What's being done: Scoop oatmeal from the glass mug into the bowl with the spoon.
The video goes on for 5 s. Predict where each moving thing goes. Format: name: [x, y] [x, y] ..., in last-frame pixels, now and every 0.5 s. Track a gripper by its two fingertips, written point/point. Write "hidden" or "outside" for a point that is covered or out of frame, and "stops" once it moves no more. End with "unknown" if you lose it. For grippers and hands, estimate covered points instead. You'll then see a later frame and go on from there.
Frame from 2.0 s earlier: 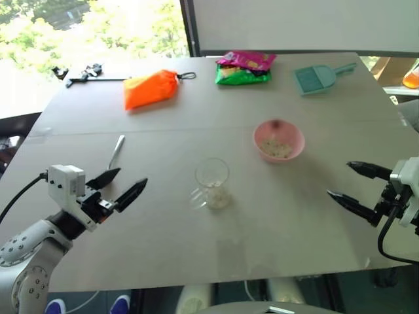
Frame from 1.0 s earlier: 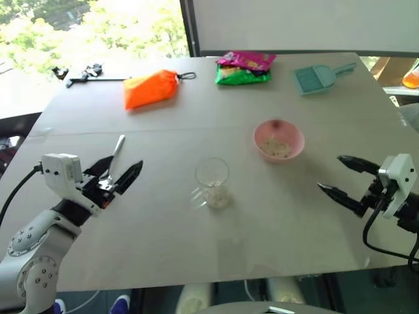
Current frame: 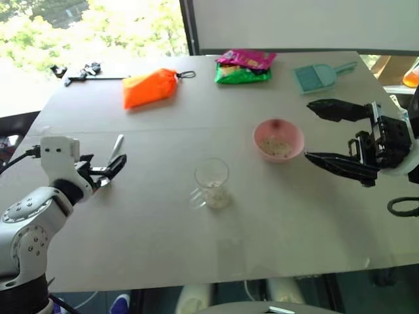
metal spoon: [113, 160] [113, 160] [113, 160] [113, 160] [120, 110] [222, 88] [242, 80] [242, 82] [267, 74] [269, 83] [277, 85]
left gripper: [93, 154]/[126, 155] [84, 153]/[117, 152] [92, 142]/[122, 141] [114, 150]/[120, 151] [117, 103]/[122, 103] [223, 83]/[226, 87] [243, 75]/[245, 78] [242, 80]/[245, 84] [176, 64]/[205, 81] [161, 166]/[189, 188] [169, 184]/[199, 203]
right gripper: [306, 105]/[304, 154] [348, 153]/[350, 198] [358, 150]/[359, 197] [358, 152]/[359, 198] [338, 110]/[319, 140] [275, 80]/[253, 88] [252, 57]/[242, 61] [253, 61]/[249, 64] [289, 50]/[285, 53] [289, 60]/[285, 63] [298, 61]/[294, 64]

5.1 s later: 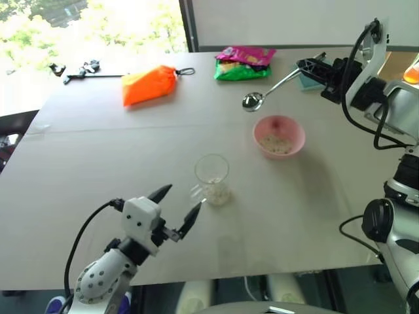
metal spoon: [280, 84] [280, 86] [281, 87] [282, 88] [282, 89] [288, 58] [281, 41] [262, 82] [253, 96] [260, 83] [274, 77]
glass mug: [211, 184] [205, 187] [198, 188] [197, 179] [196, 170] [212, 108] [234, 102] [245, 99] [246, 101] [244, 102] [244, 108]
left gripper: [172, 184]/[202, 201] [159, 178]/[189, 194] [149, 174]/[177, 188] [159, 166]/[176, 175] [169, 157]/[176, 162] [187, 90]/[192, 93] [215, 83]/[219, 86] [224, 83]/[228, 85] [229, 84]/[233, 86] [229, 85]/[233, 87] [229, 90]/[233, 93]
right gripper: [300, 61]/[297, 64] [301, 63]/[297, 66] [301, 64]/[298, 68] [301, 66]/[298, 69] [301, 67]/[298, 70] [306, 33]/[303, 36] [299, 13]/[296, 17] [272, 61]/[268, 64] [257, 79]/[254, 82] [275, 58]/[271, 62] [293, 54]/[290, 58]

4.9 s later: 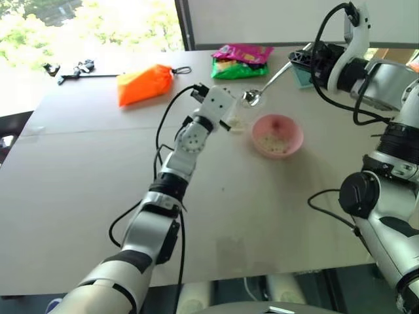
metal spoon: [274, 77] [276, 77] [283, 75] [293, 73] [314, 87] [311, 97] [291, 81] [262, 69] [252, 68] [233, 103] [207, 121]
glass mug: [243, 109] [249, 105] [246, 108] [245, 106] [235, 101] [230, 97] [230, 101] [229, 105] [220, 110] [217, 116] [199, 129]
left gripper: [228, 92]/[232, 94] [232, 86]/[236, 88] [230, 86]/[234, 89] [228, 86]/[232, 88] [216, 82]/[220, 85] [210, 79]/[214, 82] [209, 82]/[212, 84] [208, 85]/[212, 87] [198, 92]/[202, 94] [193, 102]/[197, 104] [175, 120]/[180, 123]
right gripper: [292, 54]/[289, 58] [296, 54]/[293, 58] [305, 54]/[302, 58] [316, 52]/[313, 56] [337, 67]/[334, 70] [317, 84]/[314, 87] [306, 61]/[303, 65] [280, 44]/[277, 48] [270, 42]/[267, 46] [257, 56]/[245, 66] [293, 67]/[266, 86]

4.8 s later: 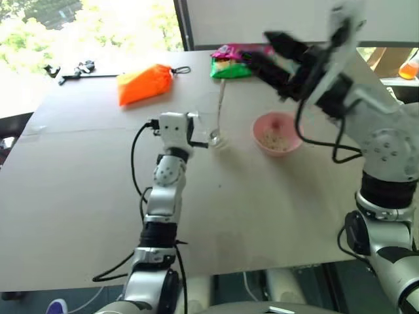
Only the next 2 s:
metal spoon: [219, 116] [190, 127] [180, 132] stops
glass mug: [209, 124] [184, 136] [175, 139] stops
left gripper: [187, 114]/[191, 116] [158, 128]/[162, 132] [149, 133]/[153, 136] [134, 133]/[159, 136] [128, 159]/[160, 162]
right gripper: [264, 33]/[239, 52] [335, 117]/[306, 135] [310, 149]/[295, 183] [307, 156]/[296, 195] [329, 164]/[314, 193]

